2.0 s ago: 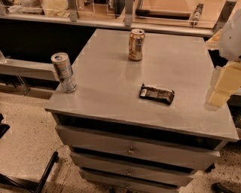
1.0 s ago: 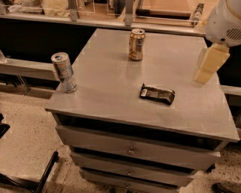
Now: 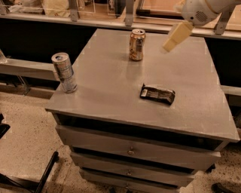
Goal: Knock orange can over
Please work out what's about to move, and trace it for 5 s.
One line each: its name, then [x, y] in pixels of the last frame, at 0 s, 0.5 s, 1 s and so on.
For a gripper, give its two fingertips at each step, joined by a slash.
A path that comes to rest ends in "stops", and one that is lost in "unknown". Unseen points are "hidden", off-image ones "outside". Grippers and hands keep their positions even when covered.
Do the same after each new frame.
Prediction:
robot gripper: [164, 51]/[174, 9] [149, 45]/[162, 14] [142, 42]/[157, 16] [139, 39]/[155, 16] [136, 37]/[153, 17] [133, 38]/[149, 19] [129, 40]/[146, 21] [128, 42]/[145, 24] [128, 43]/[143, 28] [130, 43]/[141, 32] [133, 41]/[140, 35]

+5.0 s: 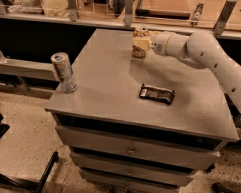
orange can: [140, 42] [144, 40] [150, 34] [154, 36] [158, 39] [159, 42] [160, 44] [158, 48] [154, 52] [149, 58] [145, 61]
robot gripper: [133, 41]/[140, 35] [138, 40]/[144, 33] [143, 35]/[148, 29] [147, 39]/[151, 31] [151, 43]/[154, 35] [152, 46]/[155, 38] [153, 50]/[156, 41] [152, 55]/[154, 45] [149, 60]/[150, 49] [145, 66]/[146, 55] [141, 69]/[142, 58]

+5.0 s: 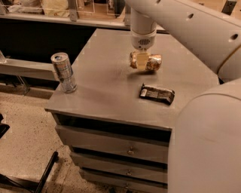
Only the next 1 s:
robot gripper: [141, 69]/[142, 58] [144, 73]/[146, 49] [149, 66]/[149, 38]

